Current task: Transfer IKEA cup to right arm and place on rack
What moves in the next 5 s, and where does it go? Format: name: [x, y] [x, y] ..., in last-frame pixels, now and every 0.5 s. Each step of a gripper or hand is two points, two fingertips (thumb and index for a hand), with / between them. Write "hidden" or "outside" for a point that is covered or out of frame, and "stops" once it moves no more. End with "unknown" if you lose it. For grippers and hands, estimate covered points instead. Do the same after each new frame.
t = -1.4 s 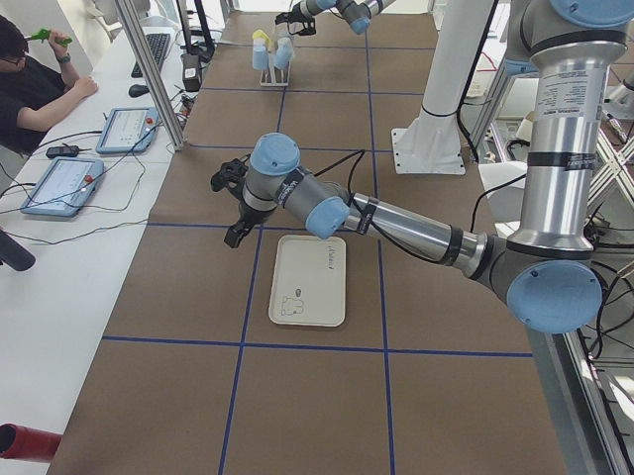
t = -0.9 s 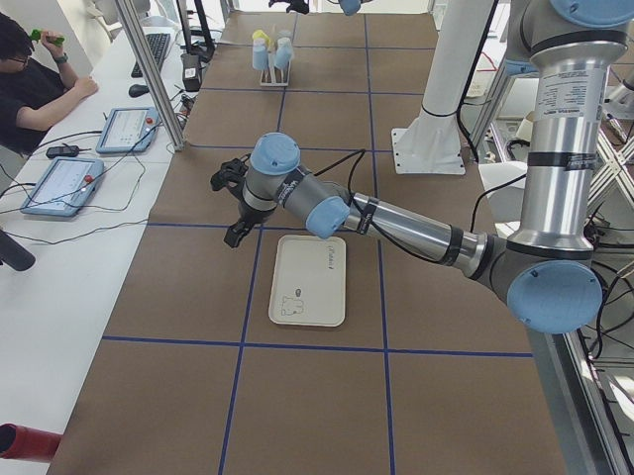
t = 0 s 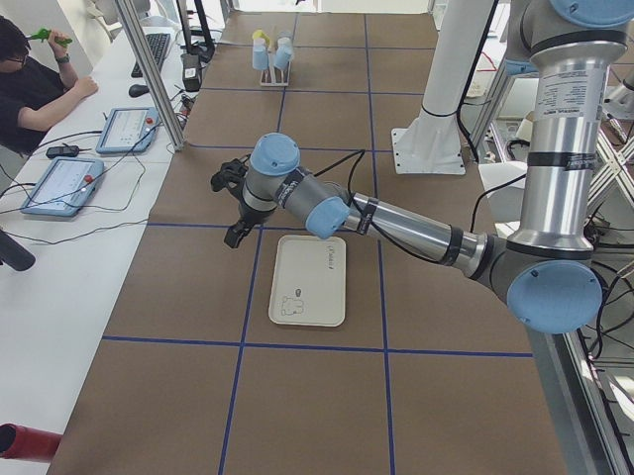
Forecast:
green-handled reacher stick: [36, 37] [36, 37] [34, 40] [33, 45] [31, 48] [30, 51] [29, 47] [28, 43] stops
human hand on the left: [52, 35]/[60, 35] [53, 35]/[61, 35] [52, 39]/[61, 39] [51, 44]/[61, 44] [49, 48]/[60, 48] [49, 51]/[59, 51] [47, 46]/[56, 46] [44, 41]/[53, 41] stops
robot's left gripper: [235, 244]/[259, 222] [235, 247]/[259, 224] [239, 255]/[261, 232] [239, 292]/[258, 266] [244, 332]/[261, 301] [266, 358]/[281, 324] [288, 358]/[297, 322] [292, 353]/[299, 317] [283, 346]/[292, 311] stops
robot's right gripper: [292, 12]/outside [300, 14]/[290, 0] [315, 23]/[312, 13] [328, 21]/[327, 12] stops

